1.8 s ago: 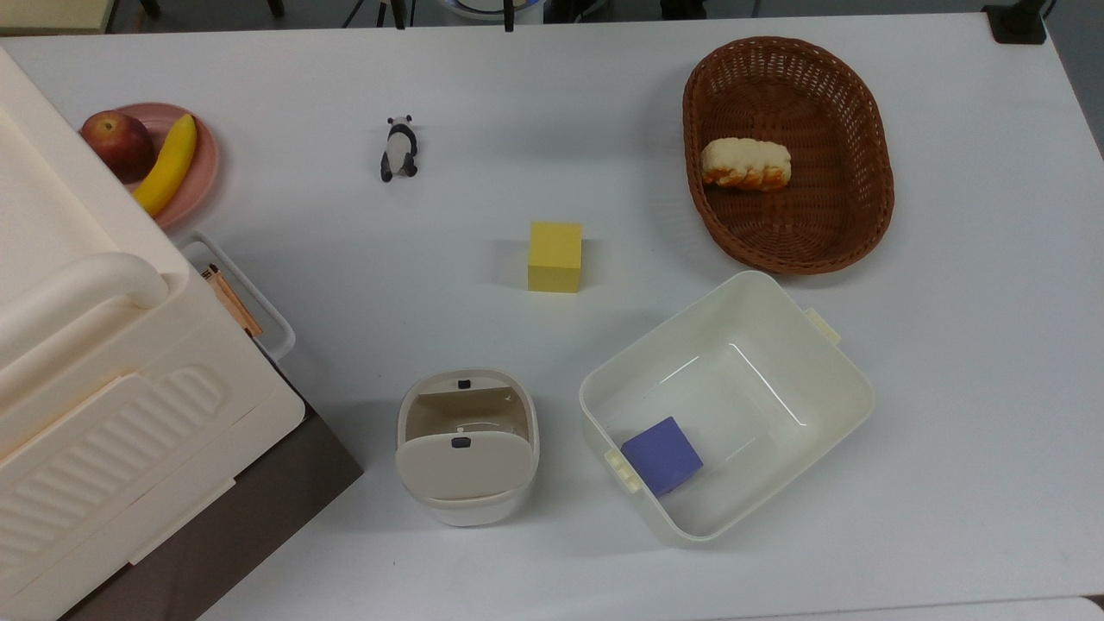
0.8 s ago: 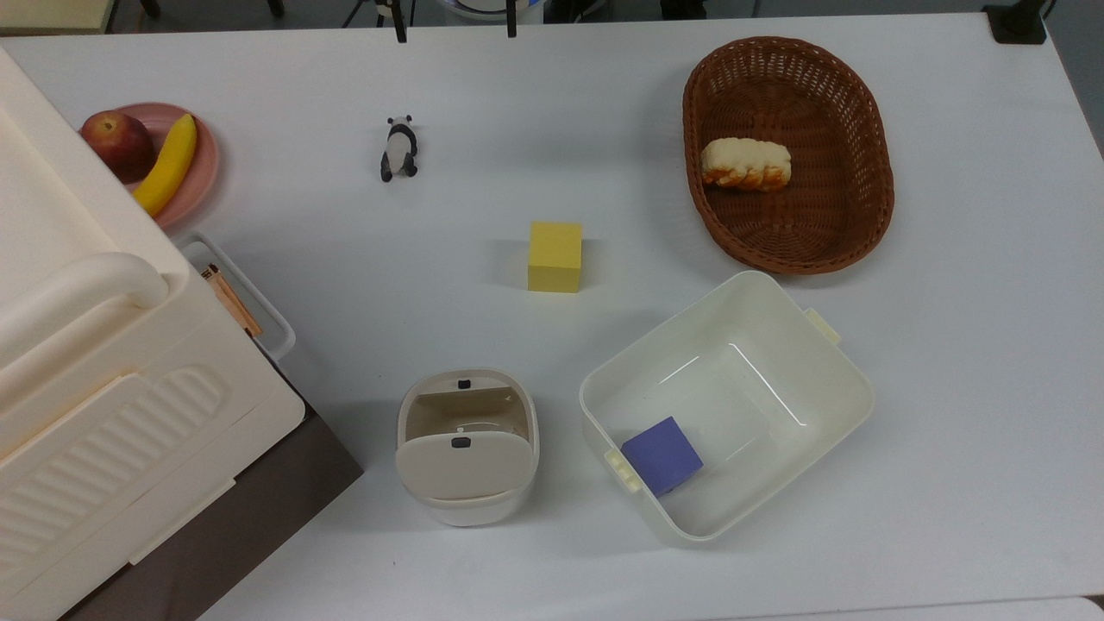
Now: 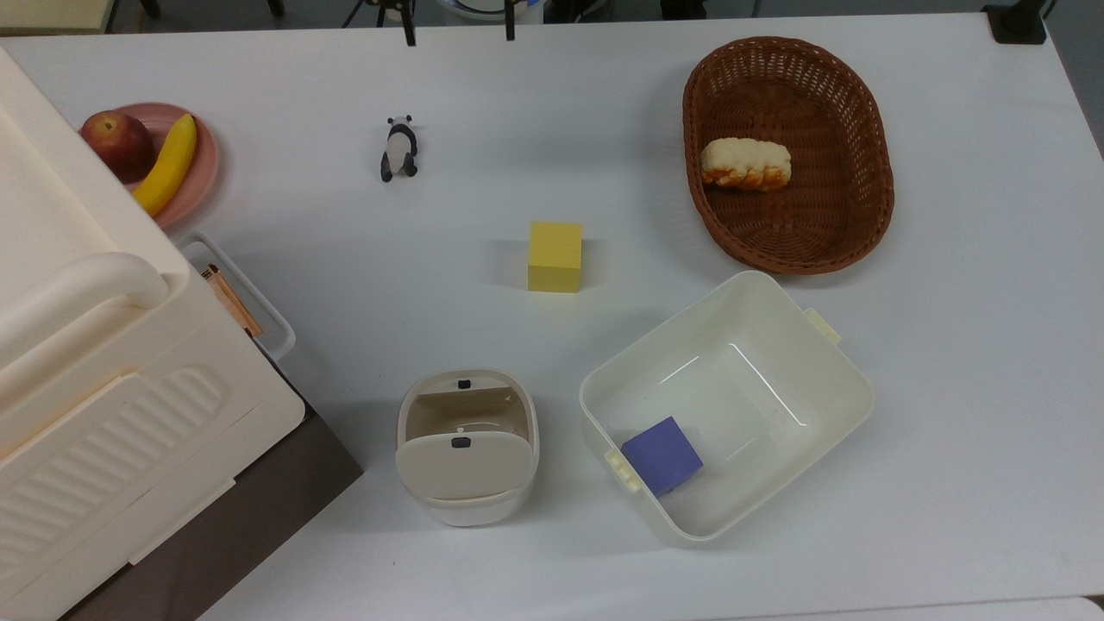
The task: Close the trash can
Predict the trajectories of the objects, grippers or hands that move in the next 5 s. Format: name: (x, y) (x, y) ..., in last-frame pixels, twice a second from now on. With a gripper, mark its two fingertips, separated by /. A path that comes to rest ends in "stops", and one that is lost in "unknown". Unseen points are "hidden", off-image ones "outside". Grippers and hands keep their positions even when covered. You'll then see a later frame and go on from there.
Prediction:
gripper: (417, 43)/(505, 38) (449, 50)/(476, 49) (482, 87)/(483, 87) (483, 176)/(484, 176) (489, 251)/(490, 251) (478, 306)/(479, 306) (457, 338)/(458, 338) (406, 377)/(407, 377) (399, 411)/(401, 411) (419, 431)/(420, 430) (426, 439)/(427, 439)

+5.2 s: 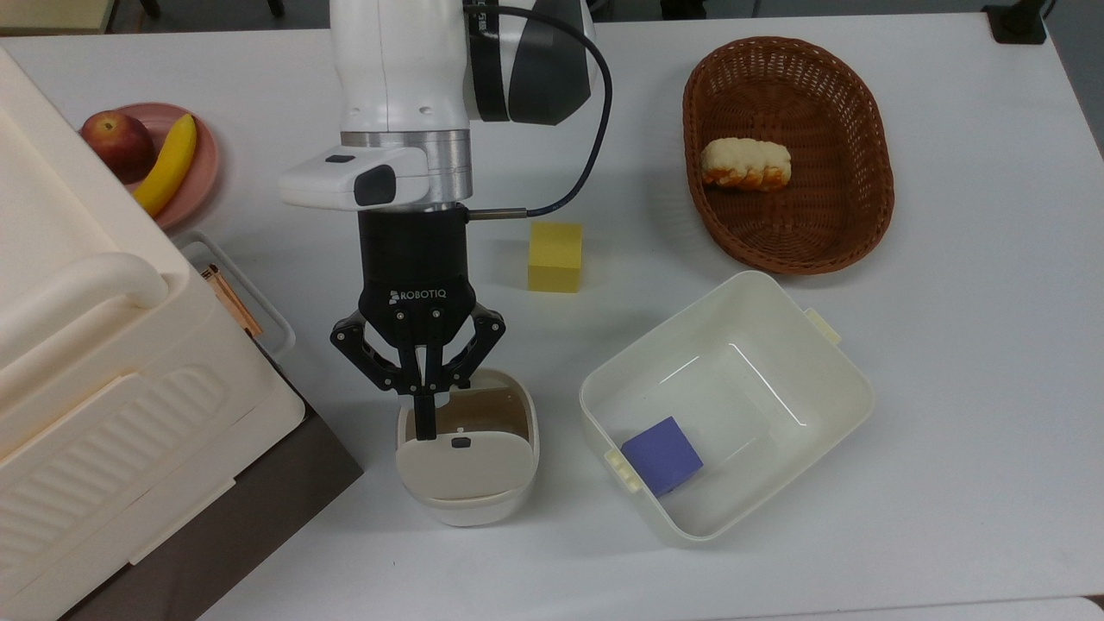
gripper: (426, 439)/(427, 439) (425, 450)/(426, 449) (424, 457)/(425, 457) (389, 435)/(390, 435) (406, 416)/(407, 416) (432, 429)/(433, 429) (445, 437)/(446, 437) (448, 444)/(449, 444) (449, 451)/(450, 450) (460, 455)/(461, 455) (466, 457)/(466, 457)

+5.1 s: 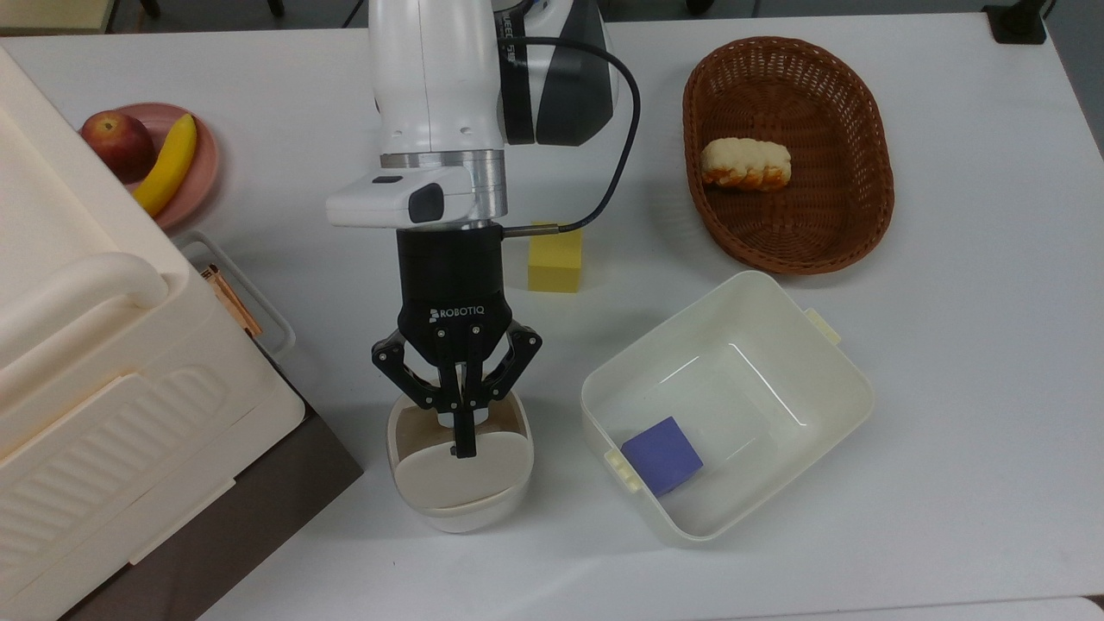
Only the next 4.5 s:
gripper: (466, 457)/(466, 457) (454, 458)/(455, 458) (441, 448)/(442, 448) (439, 444)/(440, 444) (444, 416)/(445, 416) (441, 403)/(442, 403) (444, 399)/(444, 399) (443, 400)/(444, 400) (431, 333)/(440, 331) (415, 125)/(500, 101)

